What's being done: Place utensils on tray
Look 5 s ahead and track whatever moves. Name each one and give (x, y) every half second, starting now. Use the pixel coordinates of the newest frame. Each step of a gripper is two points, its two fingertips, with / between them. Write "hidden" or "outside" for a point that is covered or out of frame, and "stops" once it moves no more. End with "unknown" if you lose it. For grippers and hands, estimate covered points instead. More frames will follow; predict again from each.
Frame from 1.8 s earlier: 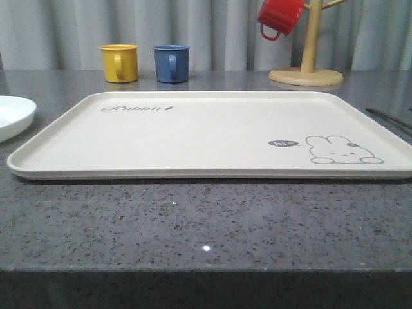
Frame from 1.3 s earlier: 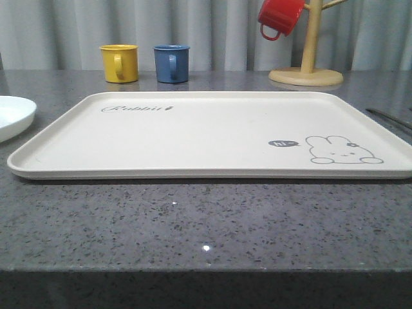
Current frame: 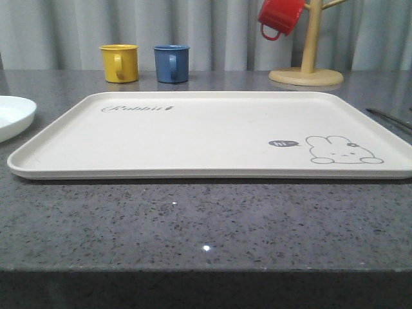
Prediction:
white round plate: (6, 118) (6, 118) (6, 118) (6, 118) (6, 118) (6, 108) (39, 64) (118, 49) (131, 86) (145, 123) (145, 125)
left gripper: outside outside outside outside (2, 127)/(1, 109) (0, 105)/(2, 94) (53, 67)/(50, 58) (158, 42)/(147, 34) (176, 64)/(161, 58) (195, 86)/(174, 82) (23, 20)/(13, 19)

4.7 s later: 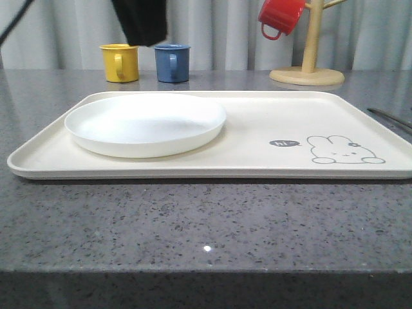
metal fork: (398, 120) (398, 120) (398, 120) (398, 120) (398, 120) (398, 120) (398, 120) (398, 120) (398, 120) (395, 97) (387, 55)
left gripper: (153, 45)/(135, 44) (10, 17)/(0, 17) outside outside outside outside outside outside outside outside outside
right gripper: outside outside outside outside outside outside outside (408, 93)/(411, 94) (402, 124)/(411, 125) (397, 106)/(404, 108) (383, 62)/(391, 64)

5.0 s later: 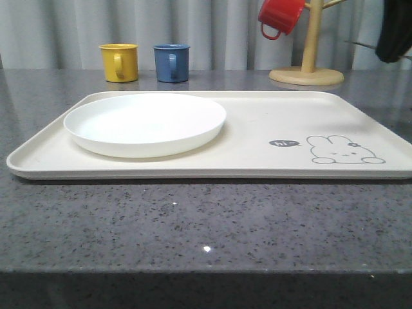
metal fork: (387, 52) (281, 105) (272, 127) (265, 134) stops
pair of metal chopsticks: hidden hidden hidden hidden hidden hidden hidden hidden (404, 59) (334, 100) (309, 131)
right gripper: (382, 59)/(391, 61) (266, 103)/(274, 103) (259, 125)/(267, 124) (251, 125)/(265, 125) outside outside outside outside outside (319, 101)/(330, 104) (300, 129)/(312, 130)

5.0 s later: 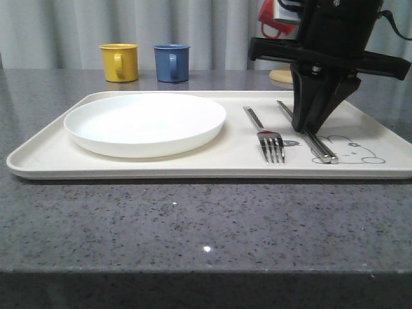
metal spoon: hidden hidden hidden hidden hidden hidden hidden hidden (358, 109) (354, 125) (353, 132)
right gripper: (299, 131)/(311, 132) (303, 108)/(330, 109) outside outside outside outside outside outside (336, 97)/(348, 99) (329, 110)/(347, 112) outside

